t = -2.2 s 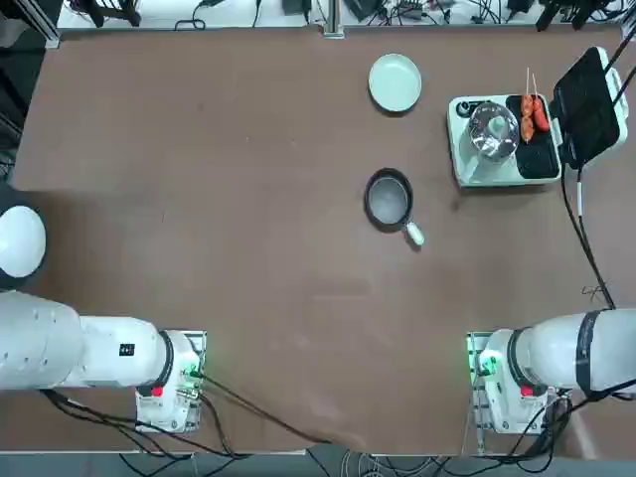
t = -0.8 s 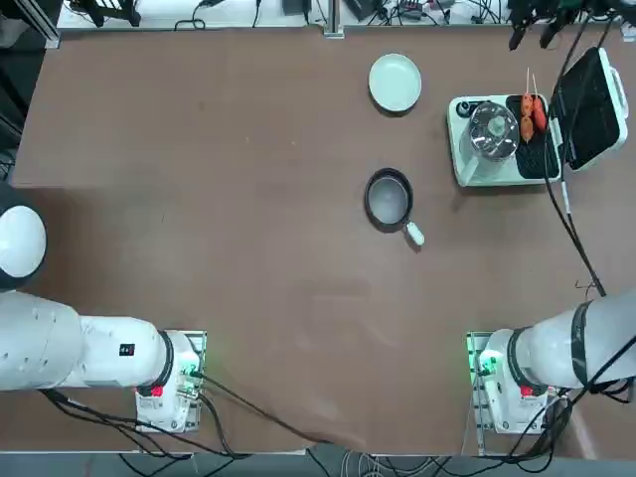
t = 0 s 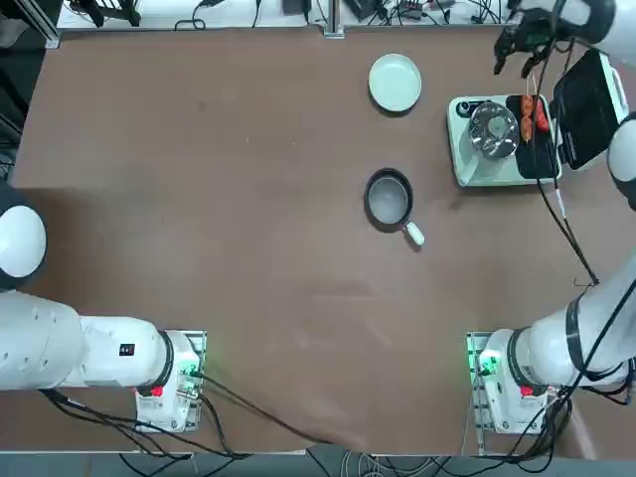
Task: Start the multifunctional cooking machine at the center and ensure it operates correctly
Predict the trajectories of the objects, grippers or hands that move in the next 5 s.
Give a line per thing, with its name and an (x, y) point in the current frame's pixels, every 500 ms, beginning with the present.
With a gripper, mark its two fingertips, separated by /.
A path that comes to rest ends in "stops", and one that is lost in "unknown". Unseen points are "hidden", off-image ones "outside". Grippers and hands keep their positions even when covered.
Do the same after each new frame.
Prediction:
right gripper: (496, 74)/(524, 77) (475, 80)/(500, 86) (458, 85)/(481, 94) (456, 90)/(476, 101) (455, 97)/(472, 108) (456, 99)/(471, 108) (456, 100)/(471, 109) (455, 102)/(470, 110) stops

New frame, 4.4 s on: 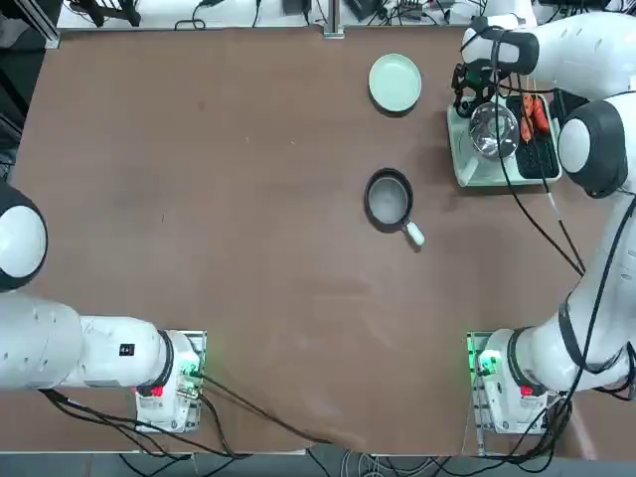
right gripper: (455, 105)/(468, 112) (456, 106)/(468, 112) (457, 106)/(468, 112) (457, 107)/(468, 112) (458, 108)/(468, 111) (458, 109)/(468, 111) (459, 111)/(468, 109) (460, 112)/(468, 108) (468, 92)/(481, 86) (479, 64)/(499, 58) (490, 37)/(517, 30)

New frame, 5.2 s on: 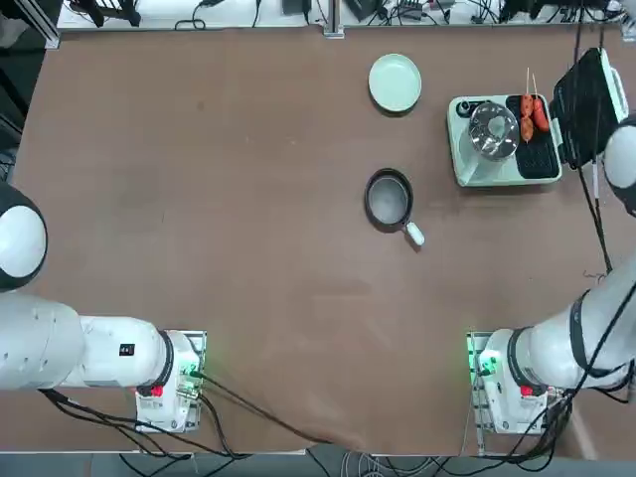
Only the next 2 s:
right gripper: (502, 22)/(532, 18) outside (536, 30)/(570, 28) (544, 36)/(580, 34) (548, 39)/(584, 38)

